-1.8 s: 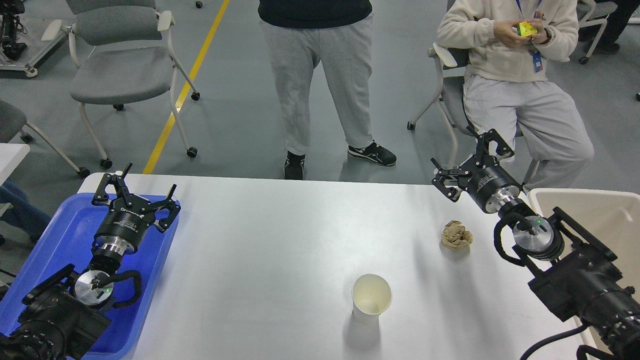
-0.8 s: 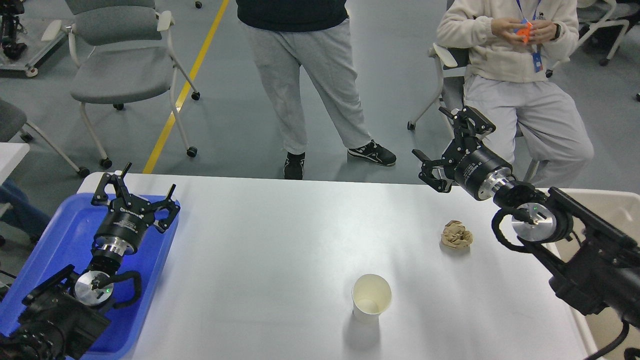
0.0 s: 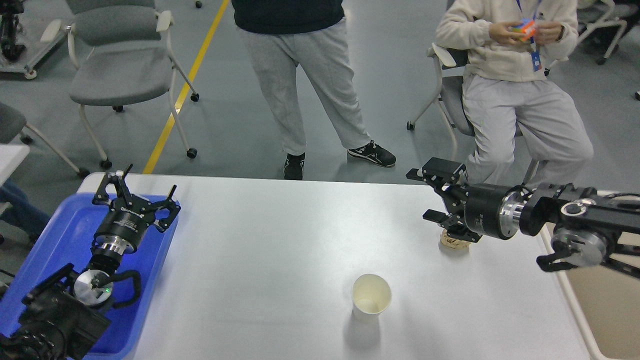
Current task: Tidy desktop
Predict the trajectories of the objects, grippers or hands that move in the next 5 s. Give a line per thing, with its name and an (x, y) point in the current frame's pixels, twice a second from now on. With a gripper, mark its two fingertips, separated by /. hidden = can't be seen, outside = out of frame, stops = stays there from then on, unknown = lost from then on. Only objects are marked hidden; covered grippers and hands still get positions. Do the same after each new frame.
white paper cup: (370, 298) (370, 298) (370, 298) (370, 298) (370, 298) (370, 298) (370, 298) (372, 295) (376, 287) (390, 258) (425, 196)
robot's right gripper: (412, 165)/(425, 202) (402, 219)/(430, 241) (408, 262)/(442, 275) (388, 287)/(422, 298) (377, 290)/(412, 301) (368, 284)/(402, 295) (365, 283)/(394, 294) (375, 283)/(380, 285) (386, 283)/(386, 283) (400, 252)/(400, 252) (425, 196)/(425, 196)

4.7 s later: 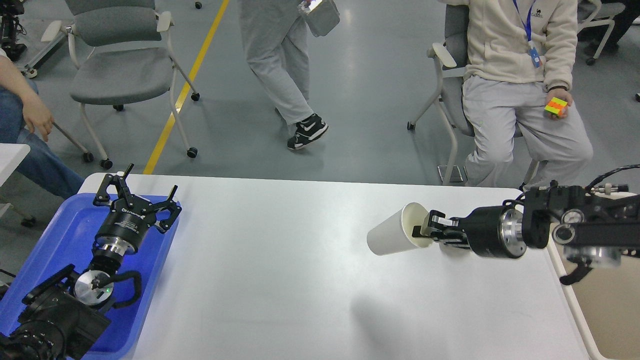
white paper cup: (399, 230) (446, 169) (569, 133) hidden hidden hidden hidden hidden hidden hidden hidden
robot's right gripper: (410, 222)/(410, 222) (460, 162)/(460, 162) (587, 133)/(587, 133) outside outside outside outside/(620, 306) outside/(629, 302) (633, 187)/(598, 217) (549, 109)/(512, 140) (475, 107)/(442, 142)

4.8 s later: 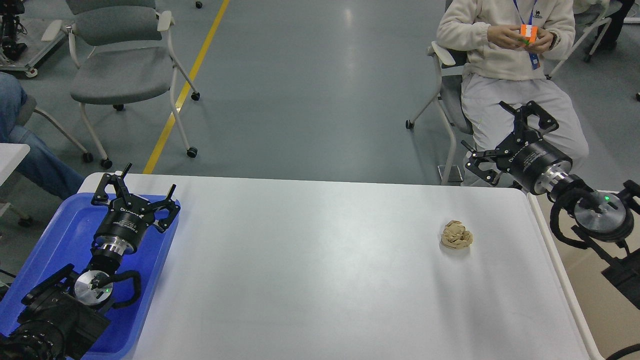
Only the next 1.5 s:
robot's right gripper: (499, 105)/(464, 139) (454, 112)/(421, 146) (455, 131)/(423, 161) (464, 148)/(432, 175)

